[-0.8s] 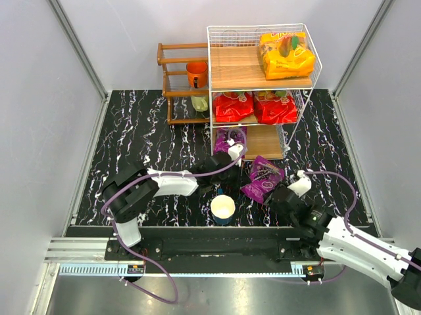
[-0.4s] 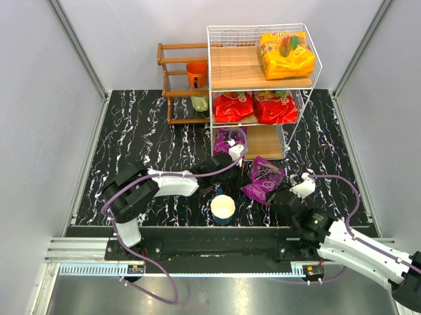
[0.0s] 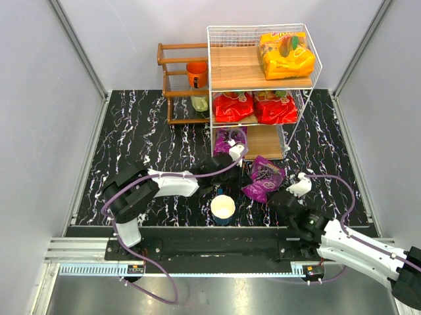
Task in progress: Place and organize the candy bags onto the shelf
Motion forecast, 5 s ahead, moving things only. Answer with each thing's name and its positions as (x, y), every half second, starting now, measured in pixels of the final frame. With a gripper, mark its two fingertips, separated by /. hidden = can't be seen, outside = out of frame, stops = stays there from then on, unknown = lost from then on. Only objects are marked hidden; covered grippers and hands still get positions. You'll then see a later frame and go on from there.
purple candy bag: (263, 179) (261, 174) (263, 165) (266, 156) (266, 149) (270, 144) (268, 140) stops
left gripper: (251, 173)/(249, 182) (251, 172)/(249, 178) (254, 165)/(252, 170) (258, 154)/(256, 159) (261, 148)/(259, 153) (266, 144)/(263, 152) (257, 146)/(254, 158) (252, 160)/(249, 172) (245, 171)/(241, 184) (227, 175)/(226, 192) (194, 175)/(198, 193)
right gripper: (266, 196)/(272, 191) (265, 188)/(271, 184) (266, 178)/(272, 174) (270, 166)/(275, 162) (270, 157)/(275, 153) (271, 152)/(277, 148) (272, 148)/(277, 143) (270, 143)/(277, 137) (271, 143)/(280, 134) (277, 158)/(291, 145) (286, 170)/(303, 156)

